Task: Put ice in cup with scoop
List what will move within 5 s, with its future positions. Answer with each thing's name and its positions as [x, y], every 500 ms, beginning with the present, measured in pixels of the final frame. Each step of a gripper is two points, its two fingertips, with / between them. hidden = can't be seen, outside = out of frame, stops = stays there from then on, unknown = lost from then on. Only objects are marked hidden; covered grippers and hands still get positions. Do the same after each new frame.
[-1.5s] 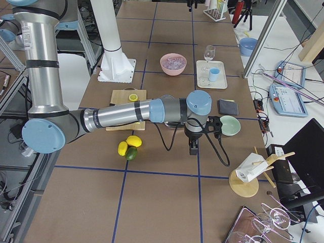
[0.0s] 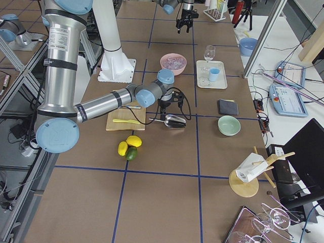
metal scoop: [173, 121] [173, 121] [173, 121] [173, 120] [173, 120] [178, 111] [187, 95] [196, 81] [195, 79] [193, 77] [190, 76]
robot's left gripper: [186, 34]/[178, 34] [186, 35]/[178, 35] [186, 35]/[178, 36] [186, 35]/[178, 36] [186, 35]/[178, 36] [186, 35]/[178, 35] [186, 35]/[178, 35] [186, 34]/[178, 35] [187, 35]/[178, 36] [187, 40]/[178, 41] [187, 45]/[177, 46]
robot's right gripper: [164, 108]/[163, 120] [159, 113]/[158, 124] [157, 113]/[157, 124] [156, 117]/[156, 124] [155, 120]/[155, 122] [160, 112]/[160, 115] [175, 91]/[175, 94] [178, 86]/[179, 88] [179, 87]/[180, 90] stops

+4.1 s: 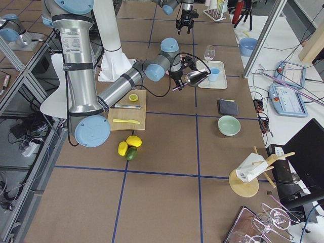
metal scoop: [195, 78] [193, 77] [189, 75] [185, 73] [181, 70] [177, 67] [175, 65] [174, 63] stops
robot's left gripper: [188, 36]/[179, 36] [187, 41]/[177, 42] [187, 46]/[177, 47] [179, 53]/[169, 53] [174, 56]/[164, 55] [174, 58]/[164, 57] stops
robot's right gripper: [179, 88]/[180, 90] [180, 89]/[182, 91] [178, 87]/[181, 88] [173, 80]/[176, 80] [170, 78]/[173, 79] [169, 75]/[171, 76] [168, 73]/[171, 74] [168, 70]/[170, 70] [167, 65]/[170, 65] [168, 63]/[171, 63] [169, 61]/[172, 61]

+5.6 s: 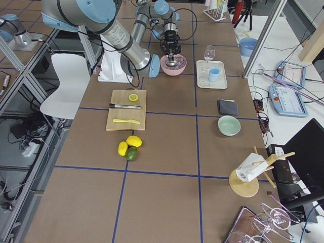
metal scoop: [172, 62] [171, 63] [171, 63] [172, 63] [172, 64] [173, 65] [174, 66] [174, 67] [175, 66] [177, 63] [180, 60]
robot's right gripper: [169, 62]/[172, 62] [168, 63]/[171, 63] [169, 64]/[172, 64] [170, 66]/[173, 65] [171, 69]/[174, 68] [172, 74]/[175, 74] [172, 76]/[175, 76] [174, 79]/[176, 78] [174, 78]/[177, 78] [175, 77]/[178, 77] [177, 72]/[180, 73]

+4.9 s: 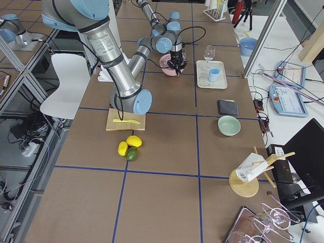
metal scoop: [179, 60] [184, 54] [189, 53] [194, 53] [198, 56] [200, 61] [203, 66] [205, 68] stops
robot's left gripper: [176, 58]/[166, 58] [182, 52]/[172, 52] [189, 41]/[179, 42] [198, 27]/[190, 30] [201, 11]/[195, 14] [202, 6]/[196, 10] [201, 3]/[196, 7] stops
robot's right gripper: [177, 73]/[180, 73] [180, 68]/[183, 68] [182, 66]/[185, 67] [185, 68]/[188, 69] [188, 70]/[190, 71] [190, 71]/[192, 72] [190, 74]/[192, 75] [191, 73]/[193, 75] [193, 71]/[196, 72] stops

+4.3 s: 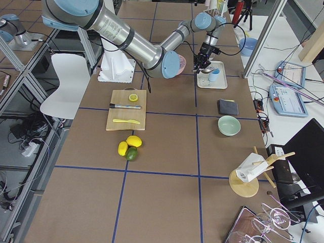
metal scoop: [207, 70] [207, 70] [207, 69] [207, 69] [207, 70] [207, 70] [207, 69] [208, 68] [208, 77] [208, 86] [204, 95]
robot's right gripper: [194, 72]/[196, 74] [195, 73]/[197, 74] [196, 71]/[199, 72] [197, 72]/[200, 73] [197, 73]/[200, 74] [197, 73]/[200, 74] [200, 70]/[203, 71] [202, 70]/[205, 70] [200, 76]/[203, 76] [198, 91]/[201, 92] [193, 102]/[197, 104]

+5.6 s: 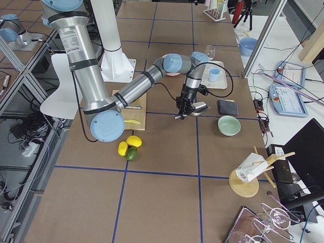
metal scoop: [197, 109] [192, 112] [186, 116] [181, 119] [178, 123] [174, 126] [172, 128] [172, 129] [172, 129] [172, 130] hidden
robot's left gripper: [201, 3]/[196, 6] [201, 3]/[195, 6] [195, 4]/[190, 8] [194, 0]/[189, 5] outside/[189, 4] outside/[189, 4] outside/[189, 5] outside/[190, 4] outside/[189, 4] outside outside
robot's right gripper: [180, 117]/[182, 119] [169, 129]/[170, 132] [165, 128]/[166, 130] [162, 122]/[162, 125] [156, 124]/[156, 127] [154, 127]/[153, 129] [155, 127]/[154, 134] [170, 122]/[168, 133] [186, 123]/[184, 136] [183, 132]/[183, 148] [172, 142]/[172, 159]

